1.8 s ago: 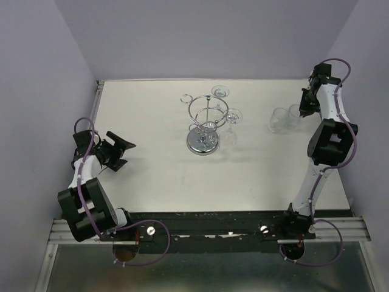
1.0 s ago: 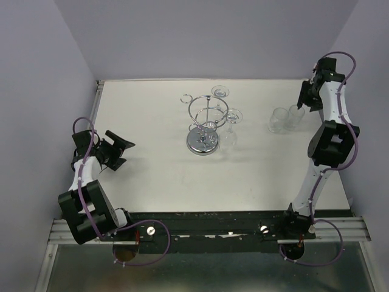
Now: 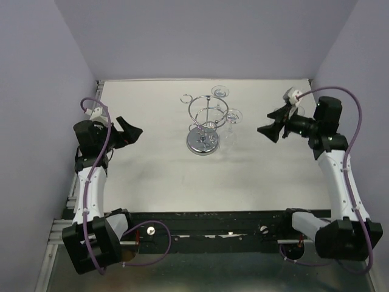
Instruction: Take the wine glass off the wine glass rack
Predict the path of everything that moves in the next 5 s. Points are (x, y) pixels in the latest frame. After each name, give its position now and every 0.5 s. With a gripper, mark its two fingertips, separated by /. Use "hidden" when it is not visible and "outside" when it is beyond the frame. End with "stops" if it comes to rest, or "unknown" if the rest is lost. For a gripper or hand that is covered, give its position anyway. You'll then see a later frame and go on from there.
clear wine glass: (230, 131) (230, 131) (230, 131) (230, 131) (230, 131) (230, 131) (231, 131) (231, 130) (232, 129) (235, 130) (238, 135)
robot's left gripper: (126, 134)/(141, 129) (122, 119)/(139, 121) (120, 119)/(137, 122) (119, 121)/(136, 124) (115, 121)/(133, 123) (115, 121)/(133, 123) (115, 122)/(133, 123) (117, 123)/(134, 123) (118, 124)/(135, 124) (120, 123)/(137, 123) (127, 115)/(143, 117)
robot's right gripper: (259, 128)/(268, 115) (242, 139)/(247, 128) (235, 134)/(239, 126) (231, 133)/(235, 126) (227, 134)/(231, 127) (227, 129)/(231, 125) (228, 127)/(229, 126) (230, 127)/(231, 126) (230, 125)/(231, 124) (233, 127)/(234, 125) (241, 126)/(242, 125)

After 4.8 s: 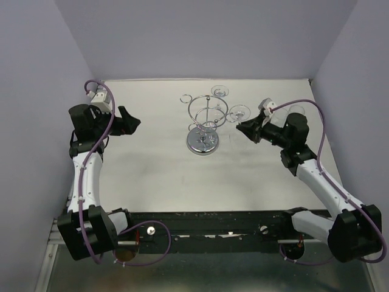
clear wine glass: (238, 130) (240, 143) (244, 156) (242, 176) (238, 187) (236, 183) (236, 182) (237, 183) (237, 183) (237, 183) (235, 178)
robot's left gripper: (123, 120)/(139, 120) (143, 103)/(160, 117) (196, 122)/(199, 146) (207, 168)/(203, 190) (215, 169)/(213, 192) (221, 175)/(216, 196) (234, 181)/(227, 198) (242, 186)/(235, 199) (242, 187)/(235, 200) (241, 187)/(234, 199) (241, 182)/(234, 195)
robot's right gripper: (237, 125)/(238, 124) (242, 135)/(243, 134) (244, 142)/(244, 142) (242, 165)/(243, 166) (240, 176)/(240, 178) (239, 172)/(239, 173) (238, 167)/(239, 169) (238, 174)/(239, 176) (238, 174)/(239, 176) (237, 169)/(240, 176) (236, 157)/(242, 173)

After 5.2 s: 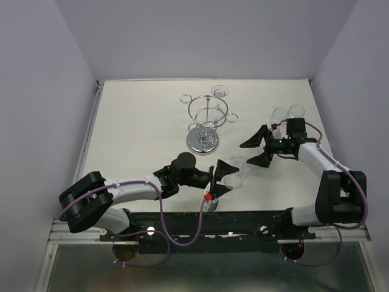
clear wine glass: (234, 175) (229, 175) (228, 177) (227, 178) (227, 178) (228, 177) (232, 172) (237, 167) (253, 139) (267, 110) (268, 103)
robot's left gripper: (239, 172)/(233, 189) (234, 168)/(230, 187) (234, 165)/(232, 186) (234, 147)/(234, 172) (187, 115)/(198, 140) (170, 124)/(185, 143) (166, 125)/(182, 144) (167, 124)/(182, 143) (168, 125)/(183, 143) (165, 127)/(179, 146) (165, 126)/(178, 144)
robot's right gripper: (241, 146)/(247, 161) (247, 140)/(256, 149) (252, 143)/(263, 143) (255, 143)/(268, 135) (242, 177)/(243, 154) (234, 186)/(231, 163) (228, 184)/(224, 164) (234, 173)/(235, 156) (252, 134)/(260, 123) (264, 101)/(275, 94) (265, 92)/(277, 86)

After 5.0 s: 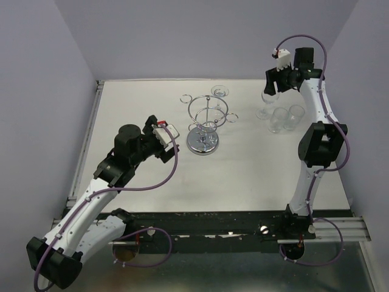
clear wine glass: (218, 107) (218, 107) (218, 107) (218, 107) (219, 108) (220, 109) (230, 123) stops
robot's left gripper: (165, 126)/(178, 144) (166, 127)/(180, 146) (167, 126)/(181, 144) (176, 117)/(189, 135) (177, 117)/(191, 135) (179, 116)/(192, 133) (173, 110)/(187, 127) (174, 106)/(188, 123) (173, 112)/(186, 131) (163, 120)/(175, 141) (157, 136)/(167, 157)
robot's right gripper: (265, 92)/(277, 86) (265, 91)/(282, 87) (269, 83)/(287, 79) (251, 107)/(261, 100) (240, 114)/(245, 109) (232, 122)/(236, 115) (220, 135)/(223, 126) (220, 138)/(224, 129) (227, 140)/(232, 128) (252, 125)/(257, 115) (242, 128)/(247, 115)

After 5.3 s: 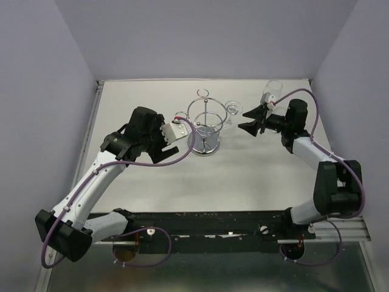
clear wine glass: (230, 123) (230, 123) (230, 123) (230, 123) (230, 122) (231, 120) (238, 120) (245, 129) (243, 156) (237, 185) (234, 191)
robot's left gripper: (157, 133)/(166, 153) (156, 131)/(165, 151) (157, 131)/(166, 151) (157, 131)/(166, 151) (158, 131)/(167, 151) (159, 132)/(168, 152) (159, 130)/(168, 150) (169, 106)/(178, 130) (193, 155)/(193, 178) (206, 172)/(203, 195) (221, 180)/(215, 199)
robot's right gripper: (238, 125)/(242, 115) (231, 122)/(234, 114) (229, 120)/(231, 114) (229, 117)/(230, 114) (230, 114)/(230, 114) (232, 113)/(232, 113) (239, 112)/(239, 112) (250, 116)/(250, 116) (245, 140)/(245, 140) (239, 170)/(239, 170) (238, 178)/(238, 178)

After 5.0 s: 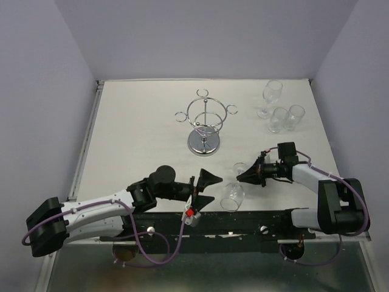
clear wine glass: (234, 191) (234, 190) (234, 190) (235, 190) (229, 181) (219, 175) (210, 168) stops
robot's left gripper: (221, 180)/(215, 199) (230, 190)/(222, 206) (237, 192)/(229, 205) (238, 194)/(231, 205) (233, 184)/(227, 197) (222, 166)/(221, 186) (209, 156)/(214, 174) (208, 152)/(216, 173) (189, 134)/(200, 157) (132, 124)/(153, 135) (127, 129)/(149, 137)
robot's right gripper: (238, 178)/(238, 178) (237, 178)/(237, 178) (237, 179)/(237, 179) (237, 177)/(238, 182) (236, 160)/(241, 174) (243, 150)/(253, 151) (250, 153)/(263, 150) (251, 150)/(265, 146) (232, 168)/(238, 148) (219, 170)/(218, 148) (210, 174)/(207, 153)

